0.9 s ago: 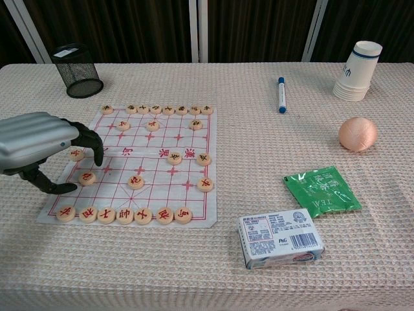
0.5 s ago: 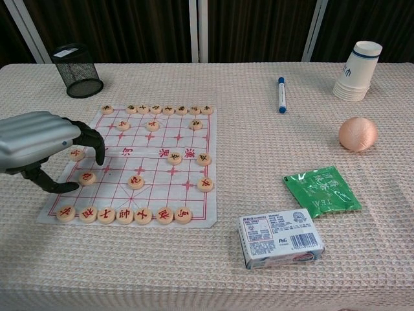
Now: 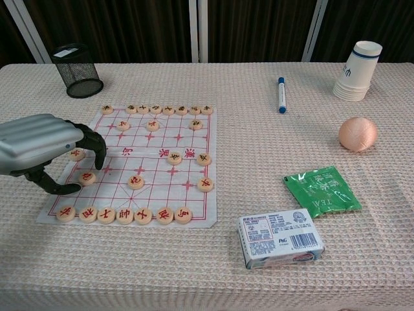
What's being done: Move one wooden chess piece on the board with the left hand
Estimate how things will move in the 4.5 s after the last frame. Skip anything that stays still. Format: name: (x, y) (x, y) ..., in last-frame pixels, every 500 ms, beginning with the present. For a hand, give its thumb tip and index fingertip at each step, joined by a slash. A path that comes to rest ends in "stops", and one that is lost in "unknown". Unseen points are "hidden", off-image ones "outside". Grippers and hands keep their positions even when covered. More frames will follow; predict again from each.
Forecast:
wooden chess piece with red character: (87, 178) (87, 178) (89, 176) (98, 168) (109, 152) (100, 140) (103, 144) stops
left robot hand: (80, 187)/(98, 169) (80, 186)/(94, 172) (83, 183)/(95, 170) (92, 176)/(105, 162) (104, 158)/(116, 146) (95, 146)/(105, 135) (98, 150)/(108, 138) (99, 150)/(109, 139) (90, 144)/(108, 126) (12, 137)/(25, 84)

